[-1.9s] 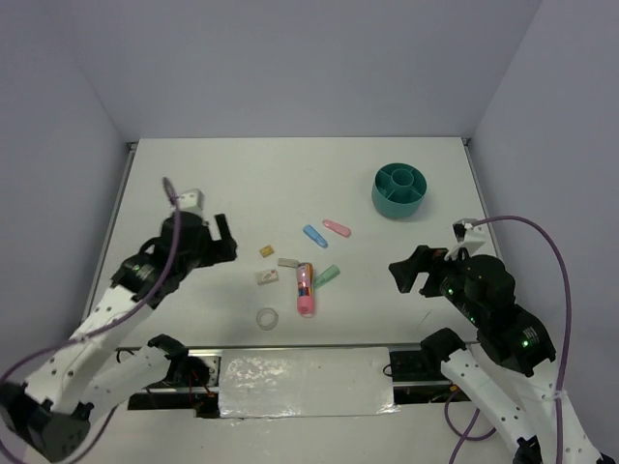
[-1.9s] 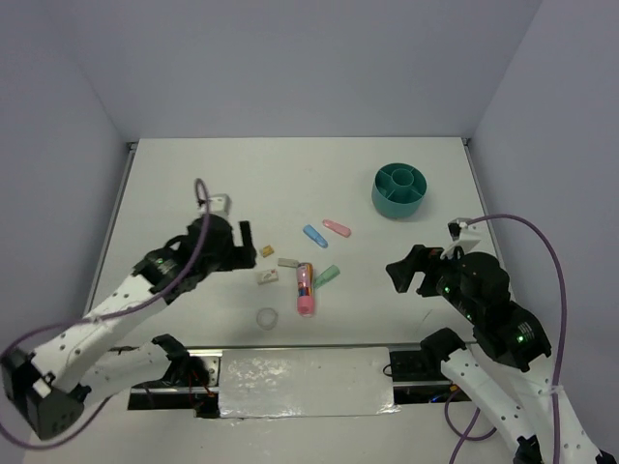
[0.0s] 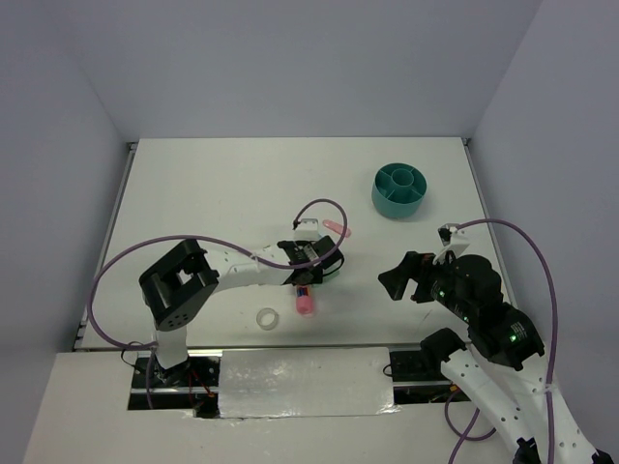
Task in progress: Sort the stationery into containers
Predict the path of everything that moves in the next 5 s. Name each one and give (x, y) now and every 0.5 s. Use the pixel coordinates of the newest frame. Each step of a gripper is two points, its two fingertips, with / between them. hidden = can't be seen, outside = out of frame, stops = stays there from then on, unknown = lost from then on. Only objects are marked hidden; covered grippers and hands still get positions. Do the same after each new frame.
pink-capped tube of colored pens: (306, 288) (306, 271) (310, 261) (316, 257) (318, 257) (319, 260) (321, 263) (323, 268) (323, 271) (316, 267) (310, 260)
robot's left gripper: (292, 273)/(311, 274) (290, 257)/(310, 255) (299, 244)/(316, 237) (306, 242)/(322, 235) (308, 243)/(321, 235) (302, 247)/(316, 240) (293, 254)/(315, 249) (311, 255)/(327, 253) (304, 261)/(316, 260) (300, 257)/(308, 256) (288, 234)/(298, 234)
robot's right gripper: (380, 275)/(409, 273) (364, 279)/(389, 275) (327, 281)/(341, 268) (312, 272)/(322, 266) (322, 270)/(332, 262) (317, 276)/(328, 267) (322, 280)/(332, 269) (325, 286)/(334, 273) (321, 285)/(335, 263) (318, 275)/(330, 263) (326, 272)/(339, 259)

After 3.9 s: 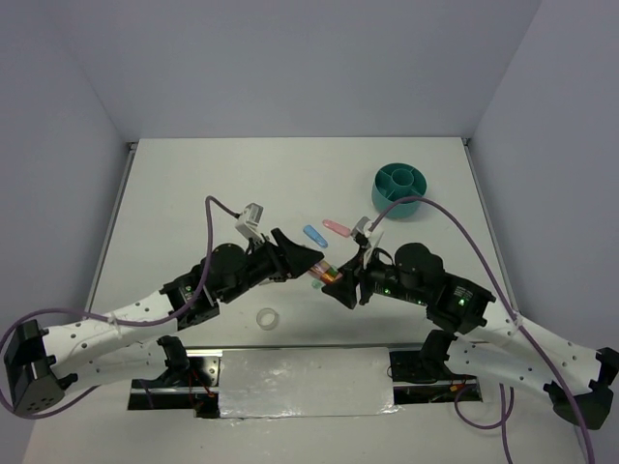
pink-capped tube of colored pens: (325, 272) (318, 268) (311, 264) (303, 253) (294, 243) (304, 253) (316, 264) (317, 260) (317, 255) (324, 245) (348, 222)
robot's left gripper: (308, 256)/(322, 254) (301, 261)/(310, 260) (293, 246)/(303, 245) (280, 240)/(289, 240) (273, 226)/(283, 225) (299, 231)/(312, 232) (300, 247)/(314, 246) (283, 258)/(297, 257) (294, 240)/(305, 237) (293, 244)/(303, 240) (291, 243)/(298, 239)
robot's right gripper: (322, 286)/(333, 272) (325, 278)/(338, 263) (321, 277)/(334, 267) (316, 276)/(328, 259) (323, 263)/(338, 247) (325, 260)/(345, 242) (310, 274)/(331, 259) (308, 279)/(326, 266) (316, 280)/(328, 263) (314, 277)/(325, 259) (315, 264)/(322, 256)

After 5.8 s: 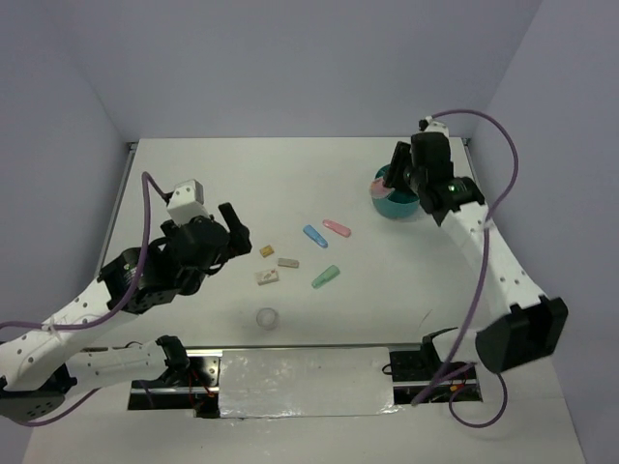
pink-capped tube of colored pens: (387, 186) (400, 173) (408, 170) (405, 173) stops
green highlighter: (326, 276) (326, 276) (326, 276) (326, 276) (326, 276) (326, 276) (326, 276) hidden hidden (342, 280) (348, 266)
robot's left gripper: (210, 239)/(246, 229) (196, 262)/(232, 264) (198, 260)/(233, 263) (198, 260)/(234, 264) (241, 260)/(274, 268) (309, 260)/(328, 276) (321, 271)/(334, 283) (325, 284)/(331, 289) (334, 280)/(341, 286) (342, 277)/(349, 284) (333, 266)/(354, 287)
robot's right gripper: (386, 176)/(403, 180) (400, 155)/(417, 158) (409, 157)/(425, 161) (398, 161)/(424, 166) (362, 181)/(396, 181) (372, 243)/(403, 241) (377, 246)/(408, 244) (376, 246)/(406, 245) (352, 263)/(373, 269) (340, 269)/(344, 270) (341, 266)/(344, 267)

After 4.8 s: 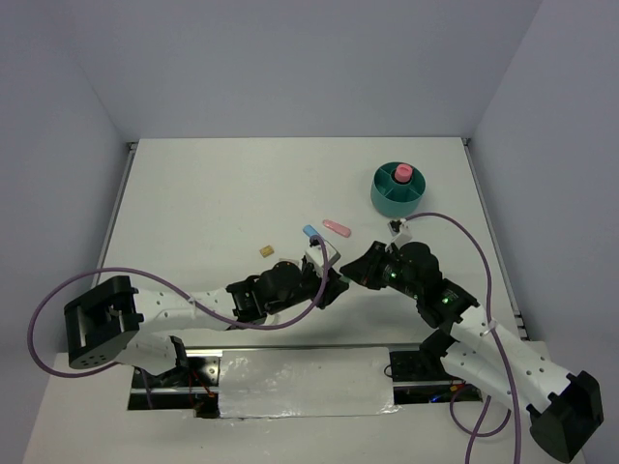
green highlighter: (342, 280) (363, 245) (416, 186) (423, 167) (418, 177) (415, 181) stops
blue highlighter: (315, 236) hidden (315, 236) (315, 236) (315, 236) (315, 236) (315, 236) (315, 236) hidden (331, 272) (335, 265)
robot's left gripper: (341, 276)/(348, 283) (314, 257)/(344, 271) (281, 267)/(312, 277) (277, 268)/(308, 278) (275, 259)/(307, 267) (293, 223)/(325, 223) (297, 235)/(323, 225) (303, 241)/(320, 234) (309, 261)/(317, 259) (318, 274)/(326, 277) (332, 270)/(338, 275)
robot's right gripper: (341, 269)/(344, 269) (365, 226)/(369, 226) (432, 165)/(436, 166) (425, 152)/(429, 152) (416, 160)/(430, 163) (418, 155)/(433, 162) (391, 224)/(409, 232) (382, 234)/(400, 239) (371, 239)/(389, 245) (347, 248)/(362, 256) (332, 266)/(332, 267)

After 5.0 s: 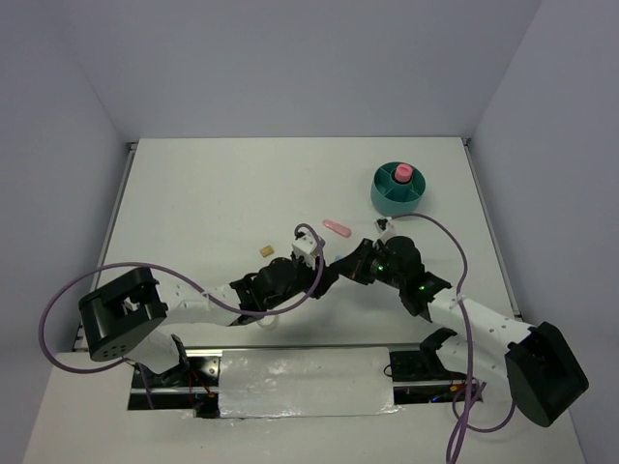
blue highlighter: (335, 265) (382, 215) (423, 166) (427, 163) (419, 175) (416, 179) stops
robot's left gripper: (332, 270)/(338, 275) (310, 260)/(337, 273) (282, 260)/(312, 267) (292, 244)/(321, 250) (294, 242)/(324, 248) (316, 232)/(346, 225) (333, 244)/(358, 230) (327, 234)/(351, 220) (326, 231)/(343, 225) (330, 243)/(341, 243) (332, 265)/(339, 267)
robot's right gripper: (332, 266)/(332, 267) (373, 202)/(376, 203) (438, 146)/(443, 147) (423, 160)/(427, 161) (418, 165)/(429, 166) (425, 156)/(452, 168) (400, 225)/(425, 235) (394, 240)/(418, 243) (392, 243)/(414, 245) (387, 250)/(408, 251) (381, 250)/(400, 254)

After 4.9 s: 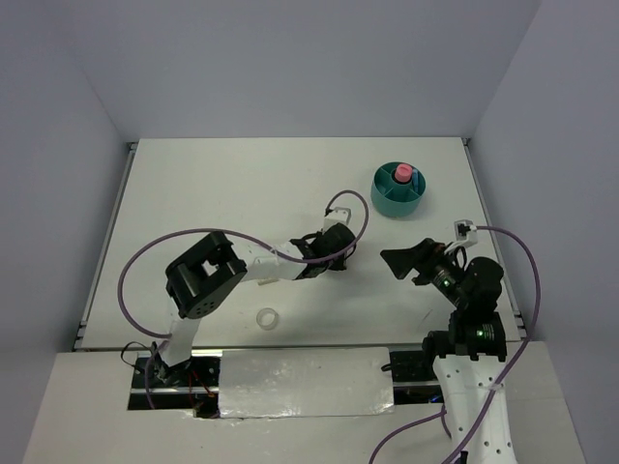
pink highlighter: hidden hidden (332, 288) (332, 288) (394, 214) (422, 184) (425, 176) (419, 185) stops
robot's left gripper: (332, 263)/(339, 265) (320, 288)/(326, 291) (324, 291)/(330, 295) (329, 288)/(335, 292) (300, 277)/(328, 288) (264, 290)/(294, 299) (257, 294)/(286, 302) (245, 295)/(275, 301) (235, 291)/(267, 292) (251, 271)/(281, 268) (253, 279)/(277, 274)
robot's right gripper: (383, 250)/(403, 253) (372, 260)/(388, 270) (345, 266)/(358, 275) (333, 279)/(333, 280) (390, 202)/(393, 204) (440, 173)/(444, 175) (431, 163)/(435, 164) (415, 166)/(434, 175) (422, 154)/(443, 166) (361, 224)/(383, 227) (365, 235)/(385, 235)

